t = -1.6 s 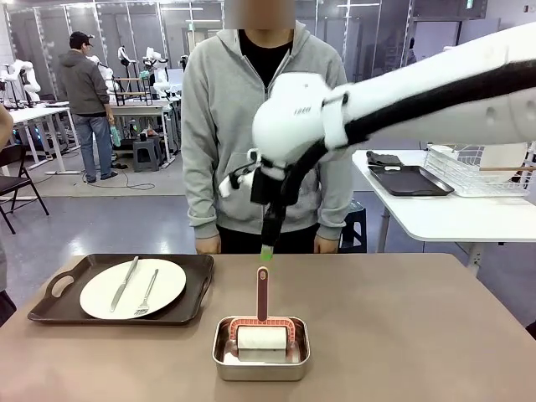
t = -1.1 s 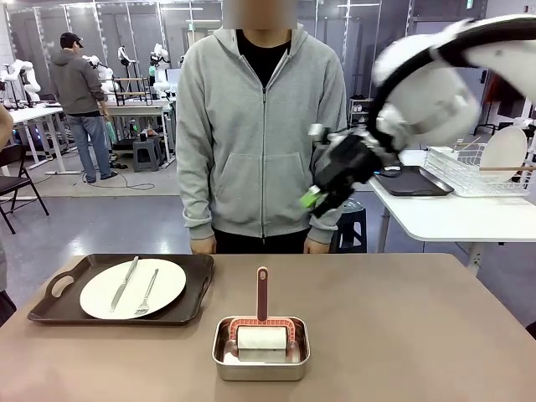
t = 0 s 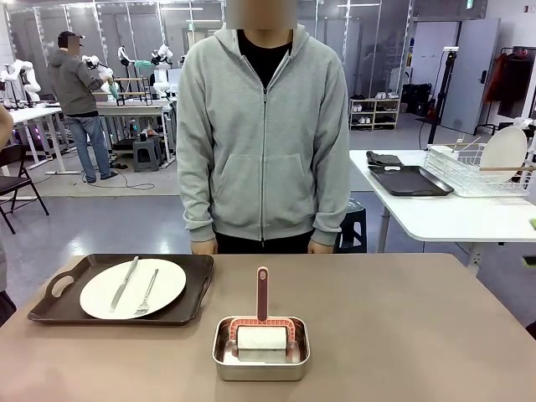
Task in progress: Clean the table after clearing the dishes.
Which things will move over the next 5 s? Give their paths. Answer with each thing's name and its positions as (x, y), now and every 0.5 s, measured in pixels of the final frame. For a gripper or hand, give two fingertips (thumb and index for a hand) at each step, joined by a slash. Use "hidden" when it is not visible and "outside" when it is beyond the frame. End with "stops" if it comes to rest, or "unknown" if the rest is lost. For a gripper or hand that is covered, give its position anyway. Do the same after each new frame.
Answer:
dark brown tray: (125, 290) (125, 290) (125, 290) (125, 290) (125, 290) (125, 290) (134, 287) (178, 273) (243, 251) (372, 199) (411, 176)
white plate: (133, 288) (133, 288) (133, 288) (133, 288) (133, 288) (133, 288) (141, 285) (182, 272) (245, 249) (374, 197) (410, 172)
silver knife: (124, 284) (124, 284) (124, 284) (124, 284) (124, 284) (124, 284) (131, 281) (166, 268) (224, 248) (359, 204) (411, 178)
silver fork: (147, 293) (147, 293) (147, 293) (147, 293) (147, 293) (147, 293) (155, 290) (194, 275) (254, 251) (376, 196) (411, 171)
hand on the left: (215, 253)/(209, 260) (216, 253)/(210, 260) (217, 253)/(211, 260) (217, 253)/(211, 260) (213, 251)/(207, 259) (180, 247)/(172, 254) (106, 241)/(94, 250) (135, 242)/(124, 250) (188, 238)/(179, 245) (325, 213)/(319, 218) (403, 194)/(396, 200)
hand on the right: (309, 253)/(315, 260) (310, 253)/(316, 260) (311, 253)/(317, 260) (311, 253)/(317, 260) (307, 253)/(313, 259) (282, 251)/(289, 259) (226, 249)/(234, 261) (249, 240)/(257, 249) (285, 224)/(293, 228) (358, 181)/(367, 181) (371, 162)/(377, 159)
robot's left gripper: outside outside outside outside outside outside outside outside outside outside outside/(13, 240)
robot's right gripper: (520, 259)/(527, 224) outside outside stops

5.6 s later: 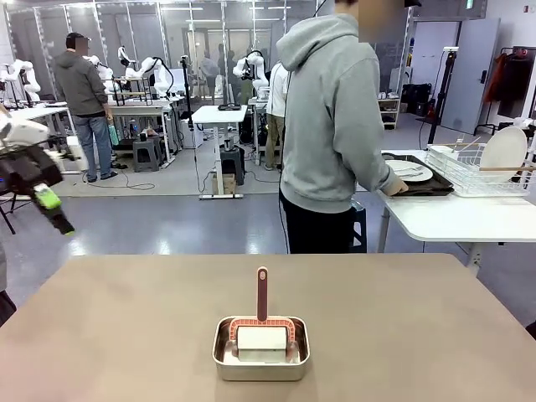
silver knife: (403, 176) (405, 178) (407, 180) (407, 180) (407, 180) (407, 179) hidden (399, 129) (397, 125) (397, 120) (433, 133)
dark grey cloth: (384, 159) (384, 159) (384, 159) hidden hidden hidden (391, 149) (403, 135) (402, 131) (397, 119) hidden
hand on the left: (407, 188)/(399, 193) (396, 193)/(389, 199) (380, 202)/(374, 208) (394, 190)/(388, 196) (408, 178)/(403, 184) (411, 173)/(405, 178) outside (402, 126)/(400, 131) (396, 124)/(395, 129) (394, 122)/(396, 125) (437, 126)/(435, 132)
robot's left gripper: (55, 209)/(71, 233) (131, 239)/(138, 245) (148, 254)/(153, 255) (157, 255)/(162, 256) (203, 267)/(204, 258) (224, 272)/(224, 259) (242, 284)/(242, 269) (254, 295)/(256, 279) (262, 297)/(263, 281) (264, 299)/(266, 286) (264, 298)/(264, 293)

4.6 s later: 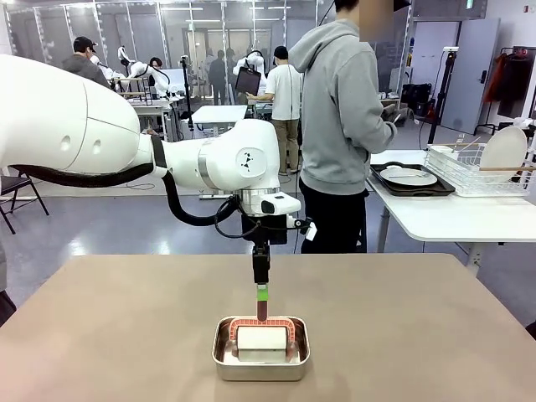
pink lint roller: (262, 317) (262, 317) (262, 317) (241, 294) (219, 271) (193, 260) (209, 253) (206, 256) (195, 267) (193, 276) (197, 285)
silver knife: (397, 119) (442, 137) (446, 152) stops
silver fork: (408, 176) (408, 176) (408, 176) (406, 162) (404, 148) (406, 134) (405, 131) (408, 119) (402, 118) (399, 121) (397, 126)
dark grey cloth: (396, 116) hidden hidden hidden hidden (399, 142) (404, 138) (399, 117) (402, 121) (402, 125) (399, 131)
hand on the left: (394, 122)/(396, 125) (447, 127)/(445, 134) (452, 146)/(447, 154) (436, 140)/(432, 148) (421, 135)/(417, 142) (409, 131)/(405, 137) (402, 127)/(400, 132) (408, 121)/(406, 126) (401, 116)/(398, 120) (395, 118)/(393, 122) (389, 124)/(390, 129)
robot's left gripper: (264, 300)/(265, 288) (264, 296)/(264, 293) (264, 296)/(264, 294) (267, 265)/(265, 263) (242, 222)/(235, 222) (186, 233)/(178, 236) (201, 228)/(193, 231) (197, 232)/(189, 235) (180, 246)/(172, 250) (183, 254)/(177, 258) (183, 265)/(177, 269)

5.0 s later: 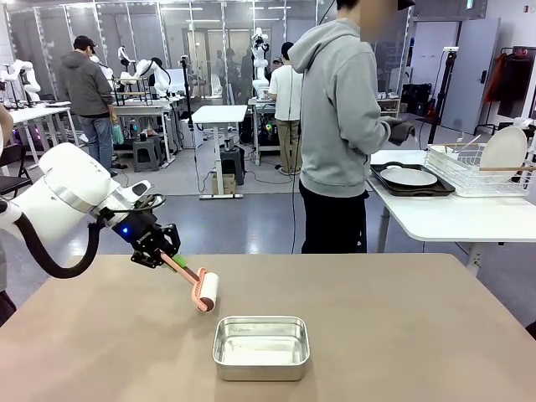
pink lint roller: (197, 285) (187, 289) (170, 292) (126, 293) (86, 294) (54, 295) (37, 293) (36, 286) stops
white plate: (408, 176) (408, 176) (408, 176) (408, 176) (406, 173) (401, 160) (401, 149) (405, 152) (406, 150) (400, 147) (401, 145)
silver fork: (397, 126) (423, 133) (446, 142) (454, 152) stops
dark grey cloth: (399, 131) hidden hidden hidden (388, 140) (395, 136) (402, 138) (398, 142) (401, 144) (403, 139) (410, 135)
hand on the left: (389, 124)/(390, 129) (419, 128)/(418, 135) (439, 136)/(436, 145) (423, 164)/(420, 173) (413, 174)/(413, 183) (407, 158)/(404, 166) (399, 145)/(398, 153) (405, 149)/(402, 157) (409, 145)/(406, 154) (405, 141)/(402, 151) (401, 143)/(398, 151)
robot's left gripper: (183, 265)/(177, 269) (175, 274)/(169, 279) (157, 275)/(151, 280) (112, 275)/(106, 279) (72, 275)/(64, 277) (46, 275)/(37, 275) (28, 273)/(19, 272) (31, 266)/(22, 265) stops

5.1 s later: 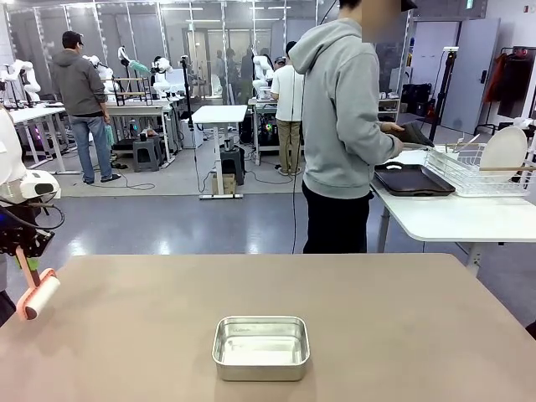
pink lint roller: (36, 288) (87, 261) (147, 253) (191, 265) (196, 269) (221, 288) (247, 318) (253, 314) stops
white plate: (402, 145) (445, 129) (480, 127) (489, 145) (482, 156) stops
dark grey cloth: (412, 135) (397, 140) (385, 145) (380, 149) hidden (377, 148) (385, 151) (384, 158) stops
hand on the left: (401, 143)/(398, 152) (451, 121)/(448, 132) (488, 117)/(485, 129) (500, 135)/(495, 148) (499, 147)/(492, 159) (461, 172)/(453, 181) (371, 208)/(363, 215) (370, 199)/(359, 205) (354, 201)/(343, 206) (334, 205)/(324, 210) (311, 211)/(301, 216)
hand on the right: (395, 128)/(405, 129) (396, 116)/(403, 117) (397, 109)/(402, 110) outside outside outside (371, 147)/(377, 150) outside outside outside (337, 199)/(341, 202)
robot's left gripper: (32, 267)/(23, 266) (80, 238)/(74, 235) (143, 234)/(141, 228) (197, 253)/(197, 246) (188, 250)/(189, 243) (222, 272)/(223, 264) (247, 297)/(249, 289) (255, 292)/(257, 286) (255, 297)/(256, 291) stops

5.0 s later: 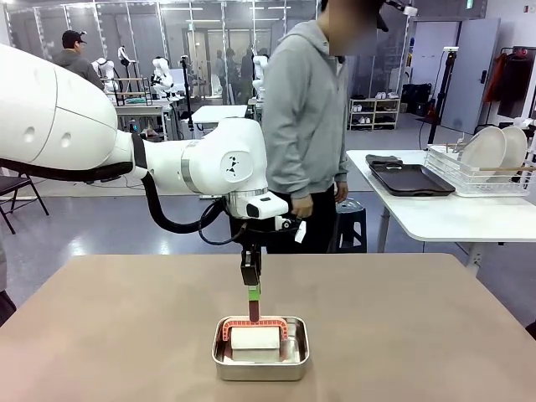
hand on the left: (311, 211)/(301, 216) (227, 233)/(221, 238) (229, 230)/(224, 236) (240, 249)/(234, 255) (215, 252)/(209, 258) (197, 253)/(192, 259) (196, 253)/(190, 260) (200, 253)/(194, 260) (204, 253)/(198, 260) stops
hand on the right: (337, 199)/(341, 202) (320, 214)/(323, 220) (311, 229)/(313, 236) (323, 248)/(328, 254) (305, 251)/(311, 258) (291, 252)/(297, 259) (290, 252)/(297, 259) (293, 252)/(299, 259) stops
robot's left gripper: (255, 299)/(257, 294) (253, 301)/(256, 290) (254, 294)/(259, 276) (252, 291)/(257, 271) (252, 292)/(257, 273) (252, 293)/(257, 273) (247, 275)/(249, 259) (236, 244)/(233, 235) (154, 214)/(144, 221) (58, 244)/(51, 266) (37, 242)/(39, 269)

